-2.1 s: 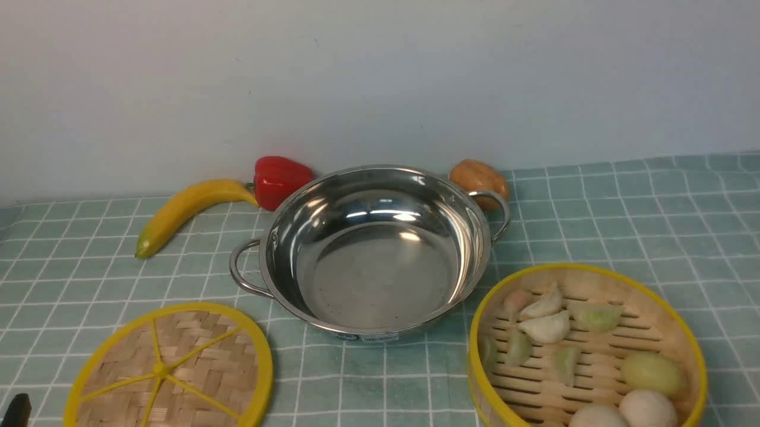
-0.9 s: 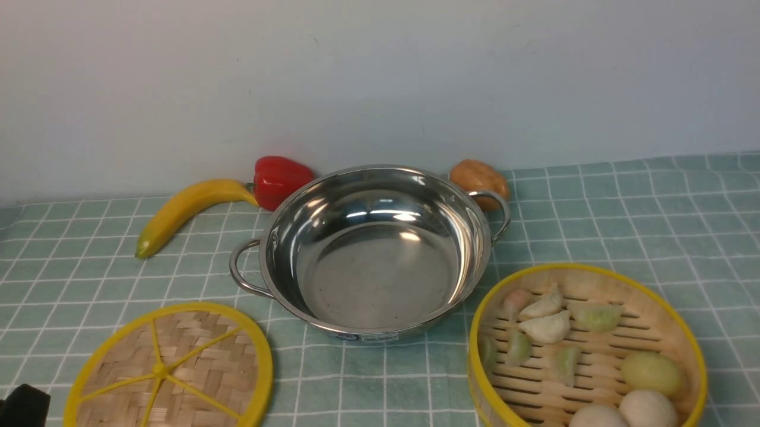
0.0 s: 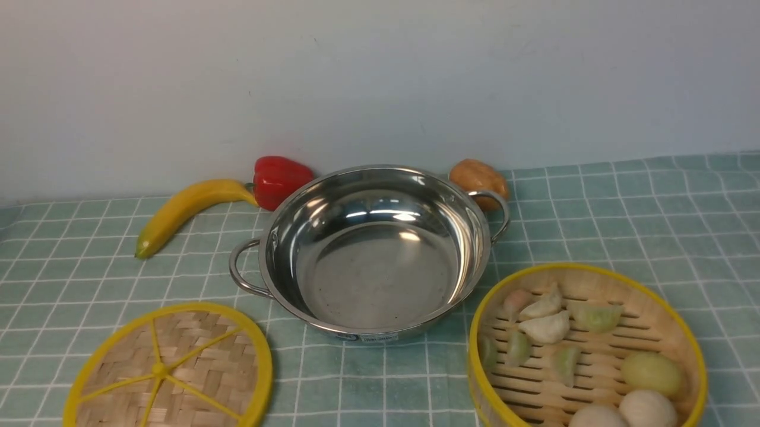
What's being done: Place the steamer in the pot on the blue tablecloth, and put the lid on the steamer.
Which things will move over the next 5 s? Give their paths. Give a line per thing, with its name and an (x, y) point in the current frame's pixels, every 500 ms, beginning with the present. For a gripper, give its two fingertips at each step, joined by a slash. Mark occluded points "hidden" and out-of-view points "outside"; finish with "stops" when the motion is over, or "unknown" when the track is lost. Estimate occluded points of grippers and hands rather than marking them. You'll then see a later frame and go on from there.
yellow-rimmed bamboo steamer with food: (587, 361) (587, 361) (587, 361) (604, 367) (577, 349) (465, 288) (376, 240) (378, 246) stops
woven bamboo lid with yellow spokes: (167, 378) (167, 378) (167, 378) (167, 378) (167, 378) (167, 378) (167, 378) (167, 378) (167, 378) (155, 374) (176, 315)
robot's left gripper: outside (60, 365)/(92, 360) (89, 371)/(119, 367) (94, 365)/(122, 361) (94, 364)/(123, 361) (97, 367)/(126, 364) (99, 359)/(127, 356) (153, 367)/(177, 363) (150, 364)/(175, 361) (159, 374)/(178, 372) (68, 298)/(84, 299)
robot's right gripper: outside (734, 326)/outside (684, 352)/(711, 350) (678, 359)/(696, 359) (722, 286)/(729, 285) (486, 150)/(492, 149) (451, 214)/(456, 212) (438, 213)/(455, 208) (421, 153)/(456, 145) outside outside

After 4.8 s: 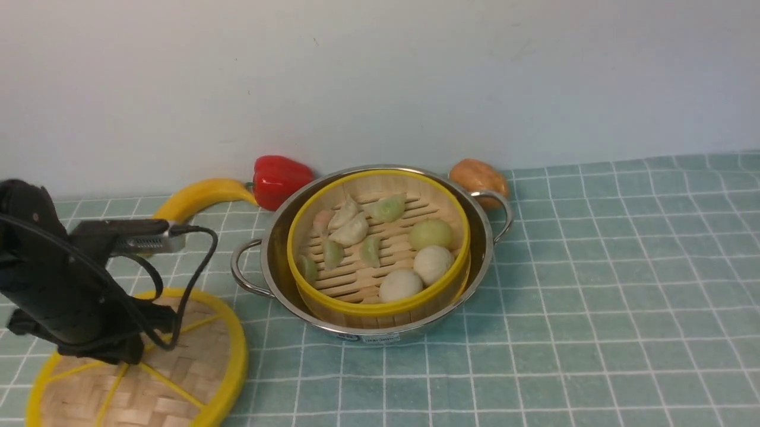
woven bamboo lid with yellow spokes: (137, 366) (235, 238) (355, 218) (375, 228) (376, 236) stops
robot's left gripper: (130, 357)/(143, 356) (192, 202)/(205, 205) (363, 183)/(374, 188) (368, 200)/(379, 206) (370, 207)/(380, 213) (371, 209)/(381, 215) (343, 111)/(398, 142) outside (102, 267)/(102, 267) (83, 298)/(85, 299) outside

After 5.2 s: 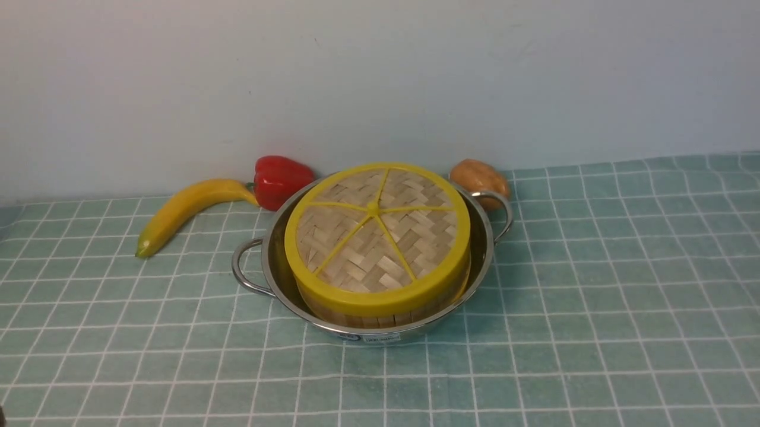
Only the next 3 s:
robot's left gripper: outside outside/(5, 425) outside/(5, 425) outside/(6, 425) stops

